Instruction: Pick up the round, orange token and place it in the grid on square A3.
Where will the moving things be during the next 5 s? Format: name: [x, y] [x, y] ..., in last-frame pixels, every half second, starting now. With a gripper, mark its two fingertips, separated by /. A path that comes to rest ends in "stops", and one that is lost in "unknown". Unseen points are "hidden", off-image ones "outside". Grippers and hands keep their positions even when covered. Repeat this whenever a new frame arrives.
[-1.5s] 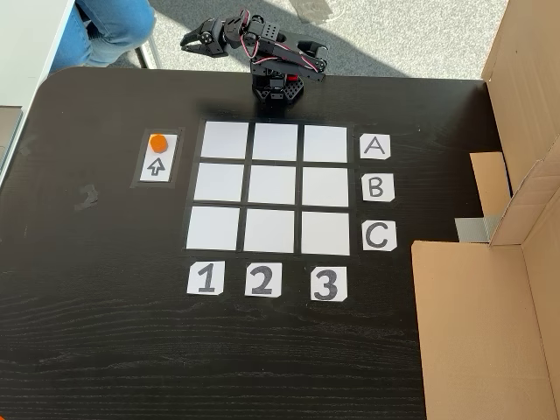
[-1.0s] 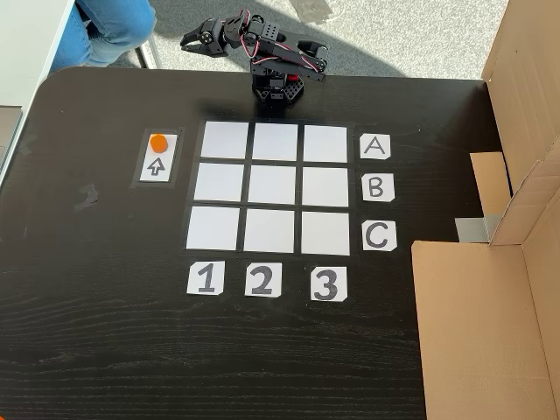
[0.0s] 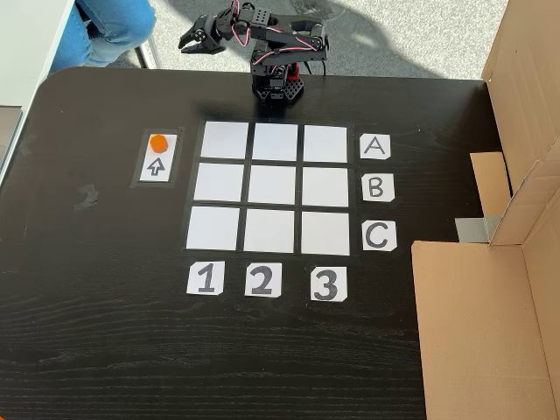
gripper: [180, 52]/[180, 51] [171, 36]/[145, 21] [150, 40]/[94, 30] [145, 63]/[91, 72] [151, 90]/[116, 122] [153, 102]/[134, 142] [165, 121]/[153, 166] [165, 122]/[154, 167] [158, 123]/[143, 166] [159, 127]/[146, 169] [162, 138]/[160, 147]

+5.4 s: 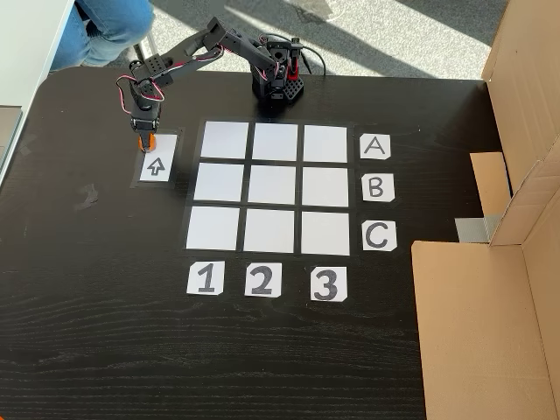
round orange token: [147, 142] [175, 128] [229, 123] [294, 125] [320, 127] [324, 133] stops
gripper: [150, 141]/[149, 150] [152, 119]/[153, 127] [229, 126]/[239, 131] [295, 128]/[307, 128] [312, 132]/[324, 131] [317, 137]/[328, 136] [311, 137]/[333, 136] [311, 137]/[352, 137] [293, 139]/[337, 145] [219, 118]/[231, 122] [154, 28]/[153, 27]

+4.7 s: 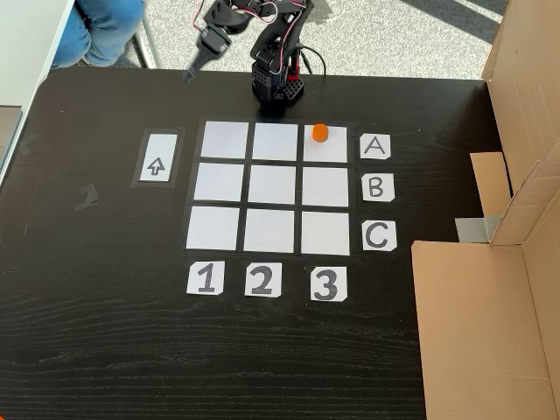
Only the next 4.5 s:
gripper: [192, 96]/[192, 95] [156, 13]/[156, 12] [178, 35]/[178, 35] [181, 43]/[181, 43] stops

